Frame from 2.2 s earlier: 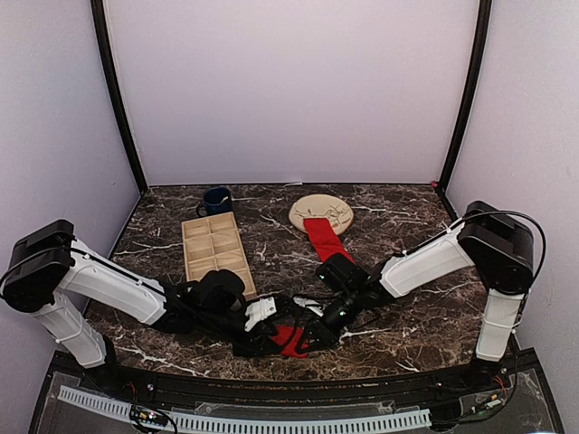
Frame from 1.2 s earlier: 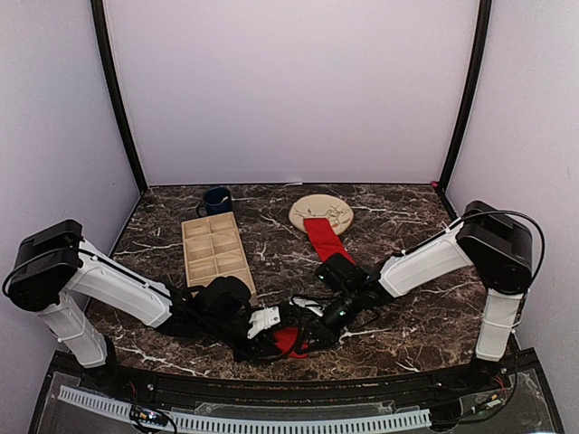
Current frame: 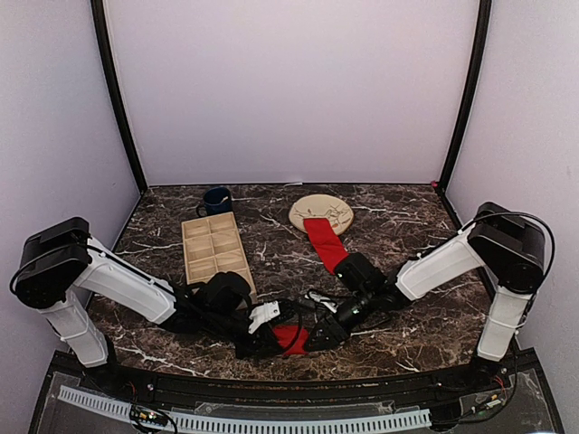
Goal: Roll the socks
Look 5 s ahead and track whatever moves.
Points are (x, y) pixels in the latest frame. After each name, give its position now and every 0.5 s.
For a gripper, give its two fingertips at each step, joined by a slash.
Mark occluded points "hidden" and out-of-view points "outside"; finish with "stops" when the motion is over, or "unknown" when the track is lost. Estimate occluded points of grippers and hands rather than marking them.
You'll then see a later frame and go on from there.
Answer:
robot's left gripper: (280, 346)/(281, 349) (280, 346)/(281, 349) (282, 345)/(282, 348) (283, 346)/(283, 348) (282, 348)/(282, 349) (282, 348)/(282, 349) (282, 348)/(282, 350) (281, 346)/(282, 350) (272, 338)/(275, 346) (264, 330)/(269, 340) (263, 321)/(269, 334)
robot's right gripper: (306, 348)/(309, 343) (314, 340)/(319, 334) (323, 334)/(328, 326) (312, 348)/(318, 332) (300, 353)/(306, 333) (299, 358)/(303, 340) (300, 356)/(302, 348) (300, 353)/(301, 351) (299, 354)/(300, 352) (301, 351)/(301, 349) (298, 348)/(299, 346)

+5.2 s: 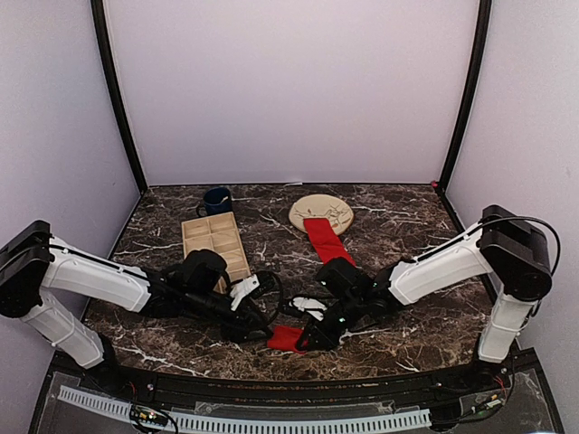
robot's left gripper: (267, 321)/(272, 336) (280, 327)/(284, 345) (284, 333)/(286, 351) (284, 340)/(286, 352) (284, 343)/(286, 356) (286, 350)/(287, 353) stops
robot's right gripper: (298, 347)/(299, 346) (300, 349)/(301, 348) (300, 351)/(300, 350) (300, 352)/(301, 351) (300, 352)/(301, 352) (301, 353)/(301, 353) (301, 353)/(305, 351) (309, 348)/(314, 344) (323, 337)/(329, 330) (314, 355)/(321, 339) (303, 362)/(308, 342)

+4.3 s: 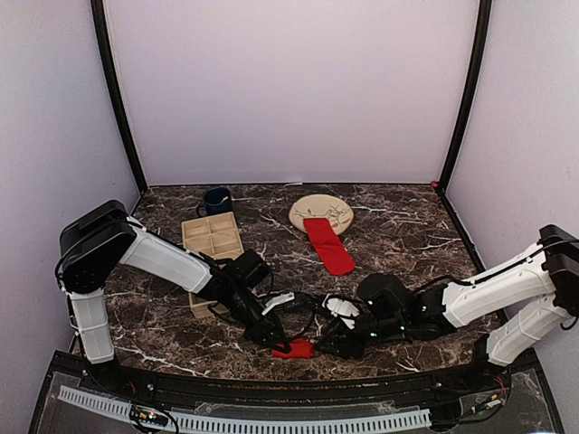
robot's left gripper: (288, 349)/(288, 351) (288, 349)/(288, 351) (288, 350)/(288, 351) (287, 350)/(287, 352) (286, 347)/(287, 353) (281, 337)/(284, 348) (273, 331)/(278, 345) (264, 322)/(271, 338) (272, 324)/(278, 350) (284, 329)/(286, 359) (296, 332)/(296, 361)
robot's right gripper: (315, 348)/(322, 335) (305, 360)/(311, 341) (301, 364)/(306, 343) (300, 358)/(303, 347) (300, 354)/(301, 351) (298, 355)/(299, 352) (301, 354)/(302, 351) (307, 354)/(308, 352) (310, 354)/(311, 351) (308, 357)/(308, 354) (307, 357)/(308, 355)

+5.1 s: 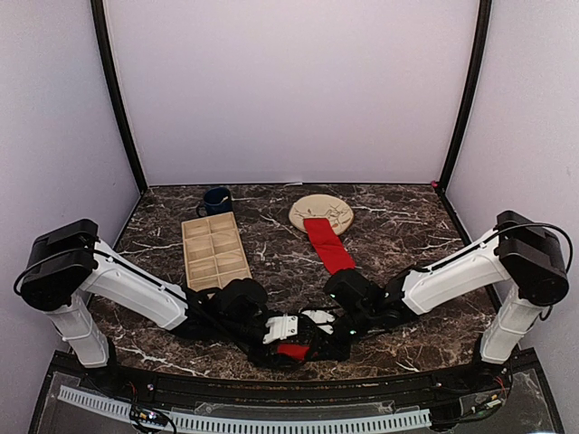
red sock: (294, 351) (295, 351) (296, 350) (296, 350) (297, 351) (297, 352) (297, 353) (298, 353) (296, 347) (284, 326) (256, 285)
robot's left gripper: (297, 336)/(296, 363) (300, 337)/(299, 361) (300, 336)/(300, 361) (298, 334)/(300, 361) (291, 336)/(293, 362) (290, 342)/(291, 361) (291, 350)/(291, 357) (291, 352)/(291, 357) (289, 346)/(289, 352) (277, 328)/(278, 333) (247, 272)/(249, 278)
robot's right gripper: (307, 357)/(308, 355) (309, 358)/(309, 356) (309, 358)/(310, 356) (309, 358)/(310, 356) (309, 358)/(309, 356) (307, 360)/(307, 358) (307, 359)/(308, 357) (306, 363)/(308, 354) (313, 359)/(316, 349) (322, 351)/(327, 341) (325, 344)/(332, 334)

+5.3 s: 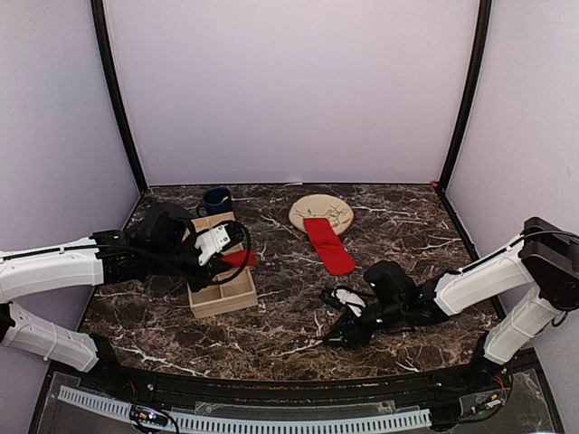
red sock: (236, 259) (214, 258) (207, 263) (206, 266) (206, 265) (206, 266) (207, 273) (208, 279) (210, 284) (209, 287) (205, 287)
robot's left gripper: (227, 262)/(230, 267) (204, 260)/(207, 265) (192, 269)/(195, 273) (196, 269)/(199, 273) (200, 269)/(204, 272) (199, 271)/(203, 273) (198, 281)/(202, 282) (205, 288)/(209, 290) (202, 293)/(207, 294) (204, 296)/(209, 297) (193, 297)/(208, 299)

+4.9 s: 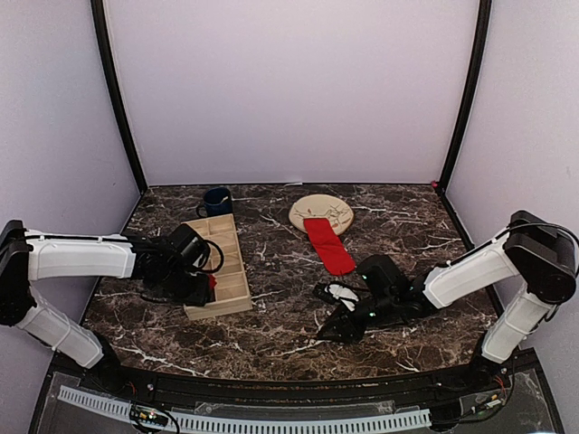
red sock: (328, 246) (328, 246) (328, 246) (328, 246) (328, 246) (328, 246) (328, 246) (326, 245) (324, 252) (323, 265) (310, 295)
robot's left gripper: (195, 297)/(209, 298) (192, 297)/(208, 299) (192, 287)/(209, 290) (194, 268)/(211, 271) (213, 228)/(232, 234) (247, 202)/(277, 223) (272, 203)/(296, 222) (274, 201)/(300, 220) (272, 211)/(298, 229) (270, 225)/(295, 244) (273, 244)/(298, 263)
robot's right gripper: (319, 336)/(326, 325) (319, 336)/(326, 325) (318, 335)/(325, 324) (319, 332)/(327, 320) (318, 292)/(339, 275) (318, 238)/(342, 229) (330, 253)/(346, 247) (329, 264)/(343, 259) (332, 265)/(338, 263) (324, 292)/(329, 290) (307, 323)/(313, 321)

